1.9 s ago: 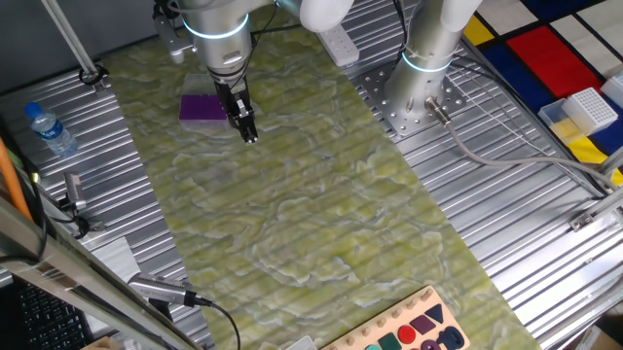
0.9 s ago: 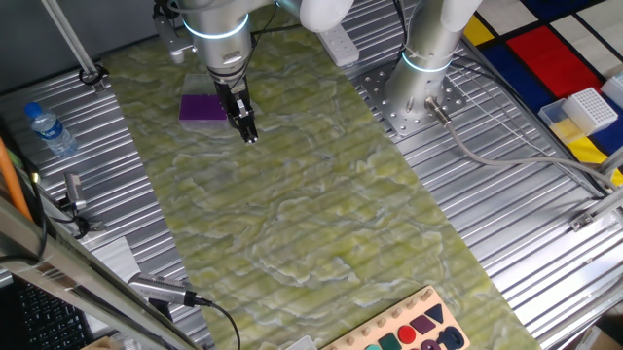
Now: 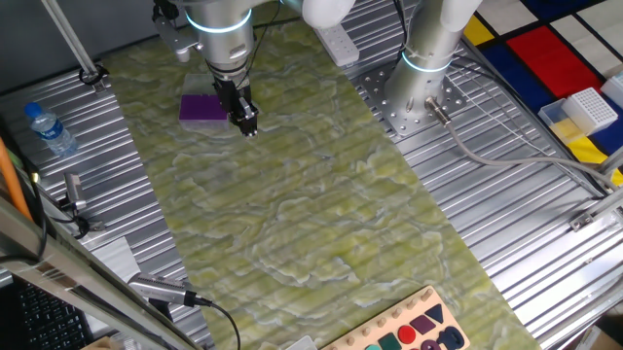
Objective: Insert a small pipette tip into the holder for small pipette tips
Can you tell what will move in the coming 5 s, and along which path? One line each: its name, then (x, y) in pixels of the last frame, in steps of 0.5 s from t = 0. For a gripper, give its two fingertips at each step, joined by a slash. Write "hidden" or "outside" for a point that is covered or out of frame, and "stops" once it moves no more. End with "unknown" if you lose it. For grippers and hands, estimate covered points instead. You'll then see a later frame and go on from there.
gripper: (248, 136)/(234, 121) (242, 132)/(240, 130) (244, 152)/(244, 152) (248, 174)/(248, 174) (243, 186)/(243, 186) (241, 191)/(241, 191) stops

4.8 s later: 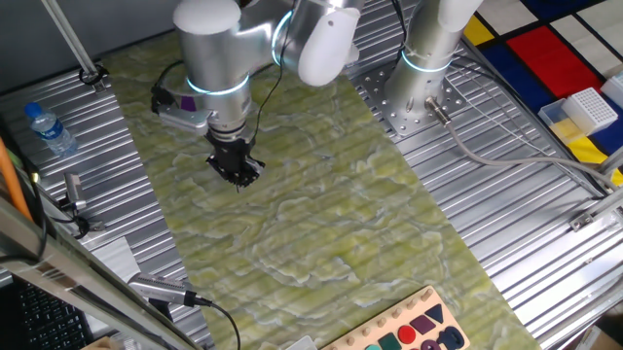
gripper: (242, 190)/(242, 190) (243, 202)/(243, 202) (244, 215)/(244, 215) (246, 220)/(242, 217) (248, 223)/(242, 219) (251, 226)/(245, 222) (252, 227)/(245, 223) stops

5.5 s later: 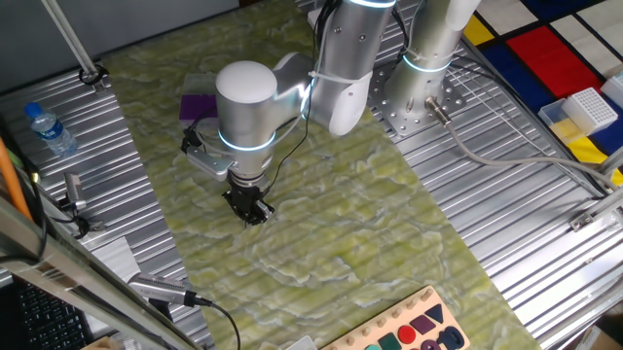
gripper: (250, 227)/(249, 226) (250, 227)/(249, 226) (250, 227)/(249, 226) (250, 227)/(249, 226) (252, 227)/(247, 224) (253, 229)/(246, 225) (253, 229)/(247, 225) (253, 230)/(247, 226) (252, 229)/(248, 226) (249, 223)/(248, 223) (234, 205)/(234, 205)

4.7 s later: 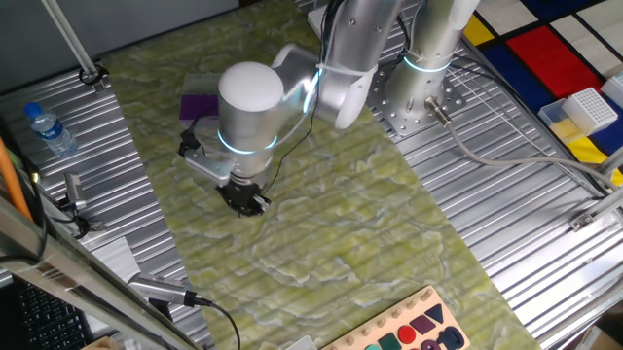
small clear pipette tip: (254, 229) (254, 229) (254, 229) (254, 229) (254, 229) (254, 229) (254, 229) (254, 229) (238, 212) (217, 191) (204, 178)
gripper: (243, 217)/(243, 217) (228, 203)/(228, 202) (226, 200)/(225, 200) (226, 200)/(225, 200) (226, 200)/(225, 200) (226, 202)/(226, 202) (236, 243)/(236, 243) (229, 238)/(229, 238) (218, 200)/(218, 200) (215, 179)/(215, 179) (211, 169)/(211, 169)

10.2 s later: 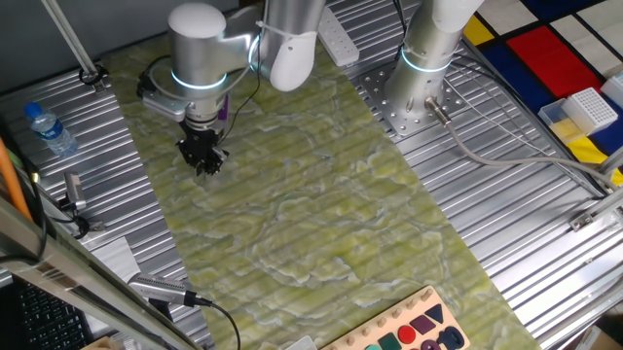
small clear pipette tip: (204, 178) (204, 178) (204, 178) (204, 177) (200, 169) (194, 149) (193, 129) (195, 114) (197, 113) hidden hidden
gripper: (208, 179)/(201, 176) (207, 180)/(201, 177) (204, 179)/(204, 178) (204, 178)/(203, 177) (200, 171)/(199, 171) (195, 151)/(194, 150) (193, 126)/(192, 126) (197, 110)/(196, 110) stops

